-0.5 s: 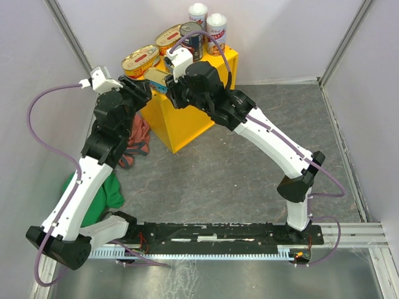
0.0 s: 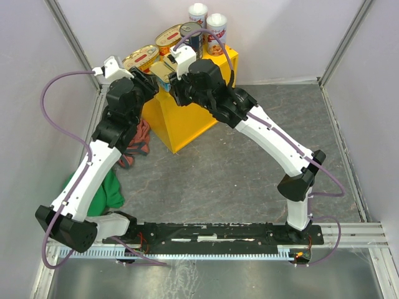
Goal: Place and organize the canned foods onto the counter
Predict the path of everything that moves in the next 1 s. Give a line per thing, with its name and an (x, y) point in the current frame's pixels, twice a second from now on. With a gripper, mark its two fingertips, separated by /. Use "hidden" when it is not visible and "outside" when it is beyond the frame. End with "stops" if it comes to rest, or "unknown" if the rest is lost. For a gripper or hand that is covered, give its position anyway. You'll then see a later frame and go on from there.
robot's left gripper: (146, 81)/(154, 75) (143, 80)/(151, 75) (130, 91)/(139, 85)
robot's right gripper: (170, 92)/(175, 88) (168, 89)/(174, 86) (180, 104)/(195, 95)

